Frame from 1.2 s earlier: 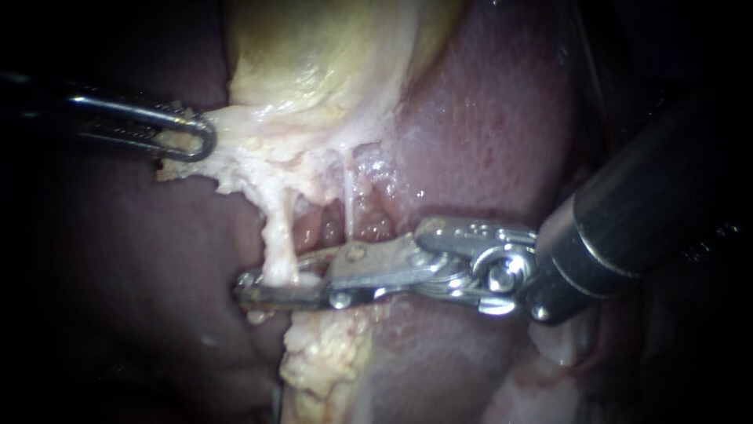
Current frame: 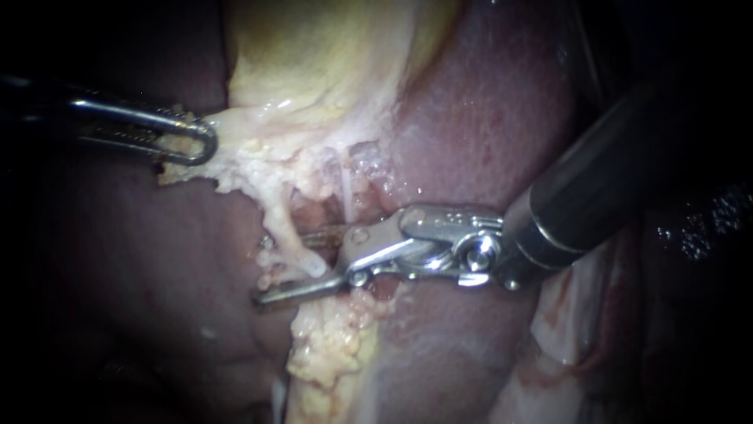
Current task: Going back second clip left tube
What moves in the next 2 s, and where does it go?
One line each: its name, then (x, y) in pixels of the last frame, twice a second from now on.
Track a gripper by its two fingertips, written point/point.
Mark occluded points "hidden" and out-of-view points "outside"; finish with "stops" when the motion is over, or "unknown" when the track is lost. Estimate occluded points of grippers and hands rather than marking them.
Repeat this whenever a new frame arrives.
right gripper: (261, 243)/(255, 300) (303, 239)/(300, 303) (345, 234)/(344, 304) (384, 227)/(385, 299) (416, 221)/(418, 296)

